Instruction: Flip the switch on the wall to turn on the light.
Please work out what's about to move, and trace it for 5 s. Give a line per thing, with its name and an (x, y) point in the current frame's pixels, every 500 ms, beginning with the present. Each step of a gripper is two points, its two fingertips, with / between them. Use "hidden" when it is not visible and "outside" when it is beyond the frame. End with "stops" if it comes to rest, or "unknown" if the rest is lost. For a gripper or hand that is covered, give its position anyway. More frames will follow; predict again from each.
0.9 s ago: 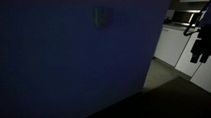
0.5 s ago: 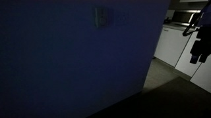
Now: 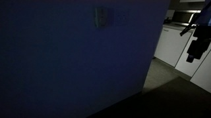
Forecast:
gripper: (196, 59)/(190, 62) (189, 51)/(183, 56) (179, 46)/(176, 52) (174, 43)/(172, 50) (161, 39)/(161, 48) (158, 39)/(159, 48) (149, 35)/(152, 45) (137, 31)/(144, 40) (136, 30)/(143, 40) (133, 25)/(140, 35) (128, 24)/(134, 33)

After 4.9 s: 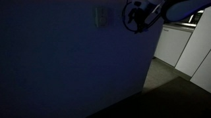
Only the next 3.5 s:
gripper: (129, 24)/(135, 33) (124, 23)/(130, 32) (124, 22)/(129, 31) (124, 21)/(130, 31) (125, 17)/(132, 27) (126, 16)/(133, 26) outside/(132, 12) outside/(134, 6)

